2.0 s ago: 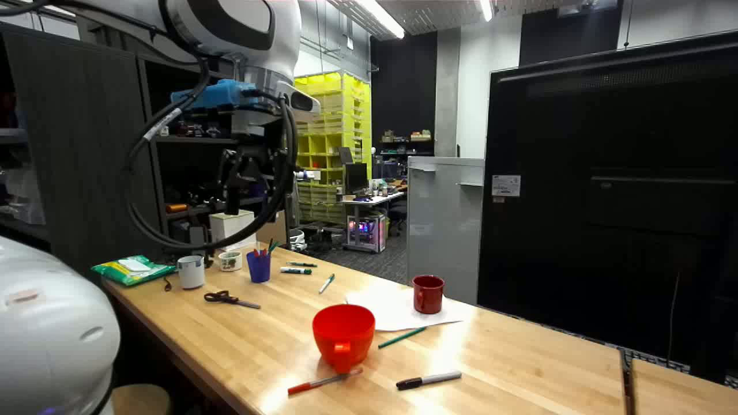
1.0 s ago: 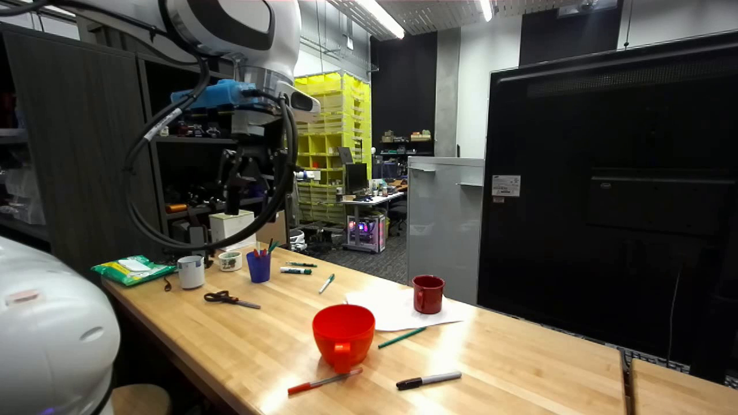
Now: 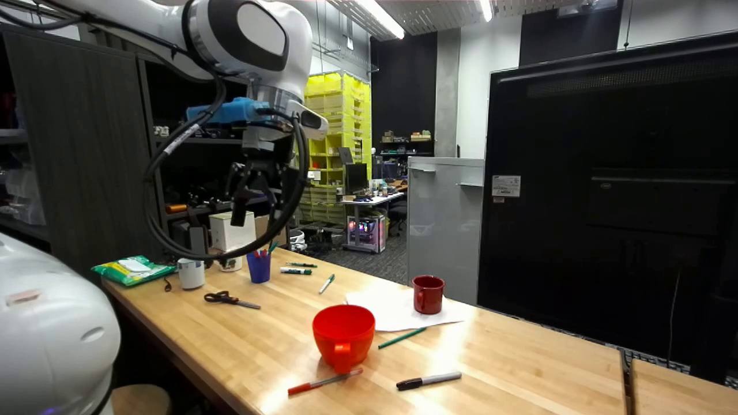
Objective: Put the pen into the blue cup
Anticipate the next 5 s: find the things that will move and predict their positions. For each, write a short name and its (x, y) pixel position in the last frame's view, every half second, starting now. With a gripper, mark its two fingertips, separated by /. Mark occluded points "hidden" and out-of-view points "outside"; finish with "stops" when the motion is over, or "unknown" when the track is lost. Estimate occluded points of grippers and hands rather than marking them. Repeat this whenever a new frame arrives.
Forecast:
gripper: (274, 237)/(240, 229) (297, 273)/(271, 258) (324, 317)/(307, 296) (338, 350)/(328, 330) (341, 351)/(330, 331) (354, 368)/(341, 346) (382, 395)/(368, 368) (407, 401)/(394, 372) (425, 373)/(411, 346) (427, 370)/(413, 343) (435, 373)/(422, 345)

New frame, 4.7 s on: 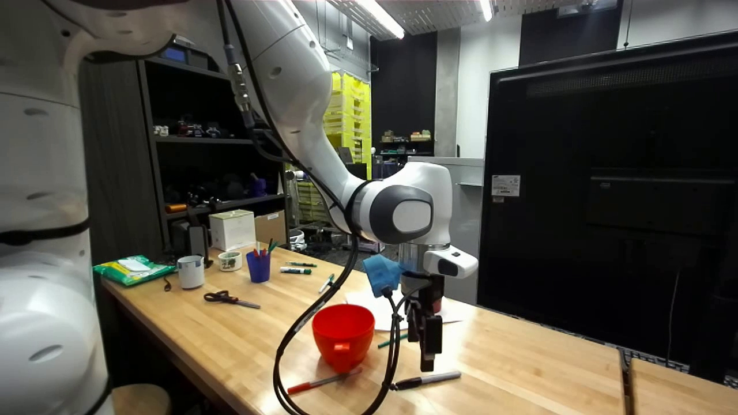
grey marker pen with black cap: (429, 380) (429, 380) (429, 380) (429, 380) (428, 378) (430, 371) (442, 365) (437, 342) (433, 328) (431, 330) (429, 323)
gripper: (427, 372)/(414, 344) (445, 374)/(433, 347) (456, 385)/(445, 357) (457, 384)/(449, 360) (459, 381)/(457, 372) (460, 380)/(459, 375) (475, 368)/(473, 364) (473, 341)/(471, 337) (465, 327)/(463, 323) stops

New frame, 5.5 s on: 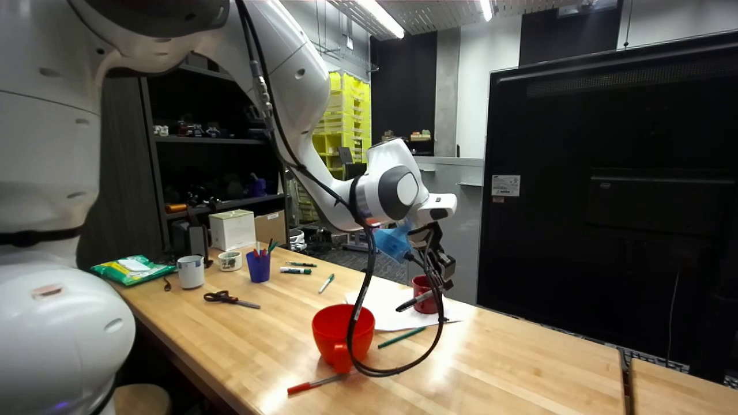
grey marker pen with black cap: (422, 297) (392, 267) (366, 251) (344, 248) (330, 250) (326, 249) (326, 249) (312, 249) (296, 243) (286, 232) (277, 229)
gripper: (450, 290)/(447, 288) (416, 257)/(413, 256) (386, 240)/(382, 240) (362, 237)/(358, 237) (345, 242)/(342, 242) (339, 243)/(336, 243) (340, 242)/(336, 242) (327, 244)/(324, 244) (311, 237)/(309, 237) (301, 223)/(298, 223) (289, 221)/(286, 221)

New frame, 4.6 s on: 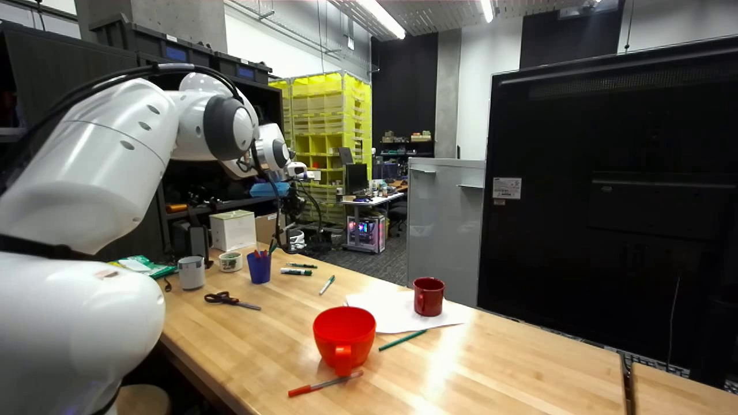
grey marker pen with black cap: (284, 231) (275, 228) (276, 223) (280, 222) (283, 222) (284, 222) (283, 221) (272, 223) (267, 230) (264, 234) (263, 236)
gripper: (298, 222)/(295, 222) (287, 220)/(284, 220) (288, 208)/(285, 208) (291, 203)/(288, 203) (295, 202)/(293, 202) (295, 202)/(293, 202) (293, 203)/(290, 204) (283, 202)/(281, 202) (280, 204)/(278, 204) (280, 213)/(278, 213) (278, 217)/(276, 217)

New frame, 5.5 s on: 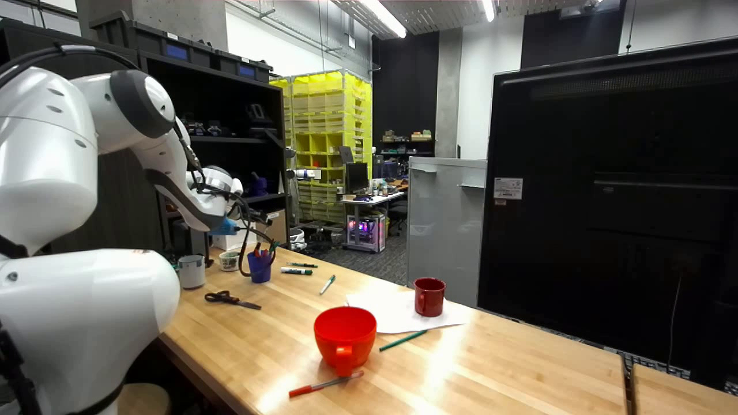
grey marker pen with black cap: (262, 237) (263, 248) (264, 252) (264, 252) (264, 252) (264, 256) stops
gripper: (271, 221)/(269, 221) (272, 230)/(270, 230) (274, 237)/(272, 236) (274, 237)/(272, 236) (274, 238)/(272, 237) (276, 239)/(267, 237) (277, 230)/(263, 229) (277, 217)/(263, 216) (291, 212)/(278, 208) (302, 214)/(290, 202) (297, 237)/(289, 221)

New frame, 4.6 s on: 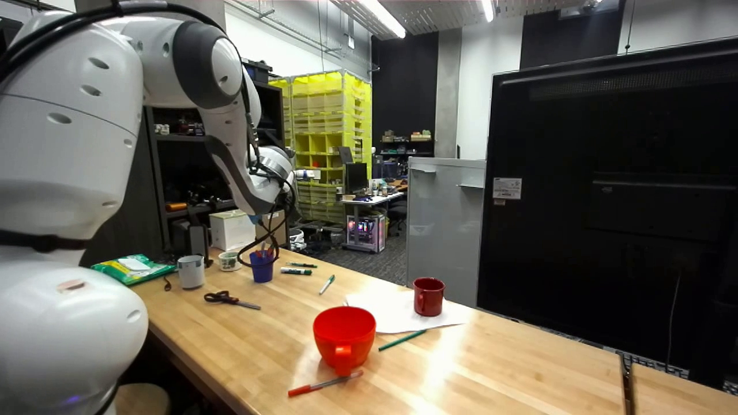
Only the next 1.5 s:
gripper: (302, 218)/(291, 204) (297, 237)/(288, 221) (289, 247)/(280, 231) (274, 254)/(265, 240)

